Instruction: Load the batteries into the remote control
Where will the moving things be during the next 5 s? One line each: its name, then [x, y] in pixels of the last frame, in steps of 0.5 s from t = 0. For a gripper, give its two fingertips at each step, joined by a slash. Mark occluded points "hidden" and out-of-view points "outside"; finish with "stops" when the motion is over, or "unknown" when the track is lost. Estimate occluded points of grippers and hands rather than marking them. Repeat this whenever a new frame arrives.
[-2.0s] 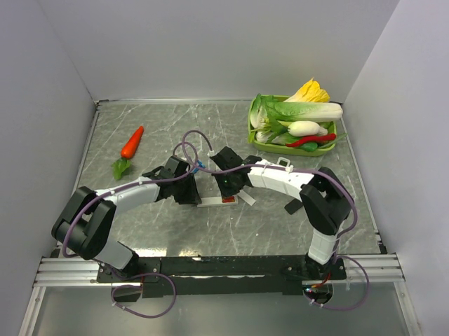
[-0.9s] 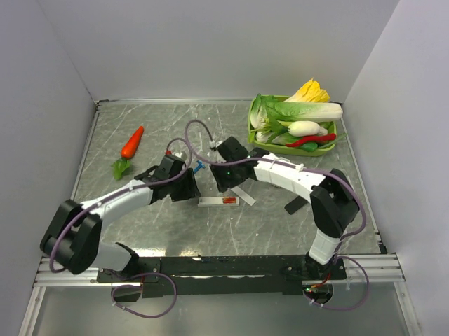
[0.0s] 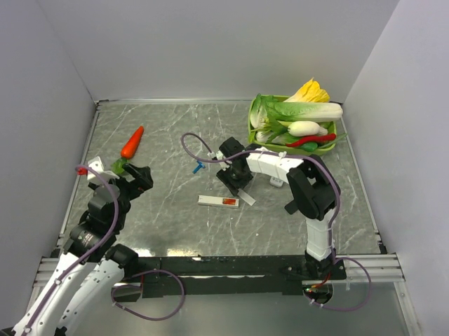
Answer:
white battery cover: [239, 192] [239, 192] [237, 189] [222, 197] [222, 200] stops
robot's left gripper: [125, 178]/[147, 167] [117, 177]/[142, 167] [112, 175]/[137, 164] stops
robot's right gripper: [234, 194]/[242, 187] [237, 191]/[241, 187] [231, 188]/[234, 182] [217, 198]/[218, 192] [219, 204]/[219, 197] [219, 204]/[220, 197] [218, 203]/[219, 197] [217, 203]/[218, 197] [219, 205]/[219, 199] [219, 205]/[220, 197] [220, 204]/[221, 195]

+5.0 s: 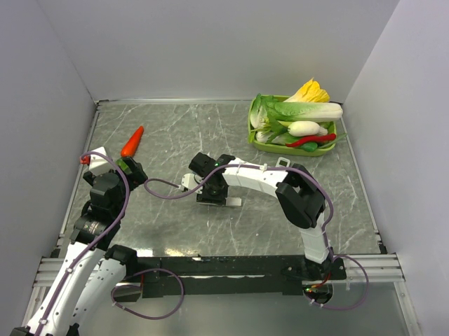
robot's left gripper: [114, 174]/[139, 164] [114, 174]/[139, 164] [127, 174]/[151, 166] [171, 192]/[190, 186] [192, 203]/[207, 199] [195, 202]/[205, 200] [198, 201]/[204, 200] stops
robot's right gripper: [220, 205]/[221, 195] [221, 205]/[221, 196] [219, 197]/[226, 179] [239, 197]/[258, 193] [237, 201]/[253, 203] [236, 198]/[249, 201] [236, 200]/[249, 203] [239, 201]/[246, 203] [240, 198]/[241, 199] [237, 196]/[240, 197] [236, 196]/[242, 197]

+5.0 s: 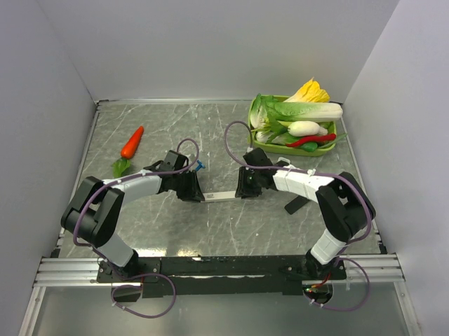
long white remote control: [221, 197] [222, 196] [222, 195] [222, 195] [222, 195] [221, 195] [219, 195] [218, 196] [223, 198] [235, 202] [253, 209]
white battery cover: [222, 196] [223, 195] [224, 195] [224, 195] [223, 195] [222, 195] [221, 195] [220, 196] [224, 198] [236, 203] [253, 211]
robot's left gripper: [201, 200]/[204, 199] [202, 200]/[205, 199] [202, 200]/[205, 199] [202, 200]/[205, 199] [202, 200]/[205, 199] [202, 199]/[205, 198] [194, 197]/[199, 196] [164, 178]/[181, 172] [120, 169]/[143, 159] [119, 172]/[142, 161] [96, 161]/[121, 148]
robot's right gripper: [236, 196]/[242, 197] [226, 198]/[247, 198] [232, 200]/[253, 198] [232, 190]/[244, 189] [236, 192]/[241, 191] [234, 193]/[239, 192] [226, 197]/[239, 194] [218, 194]/[228, 180] [219, 206]/[224, 195] [240, 213]/[246, 209] [244, 195]/[267, 191]

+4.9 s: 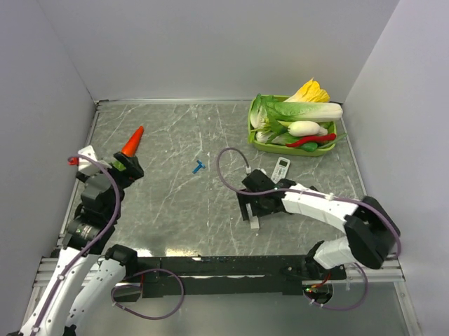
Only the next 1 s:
robot's left gripper: [110, 168]/[134, 156] [43, 159]/[70, 140] [5, 158]/[32, 138]
robot's right gripper: [245, 216]/[267, 211] [290, 135]/[318, 140] [336, 134]/[367, 143]

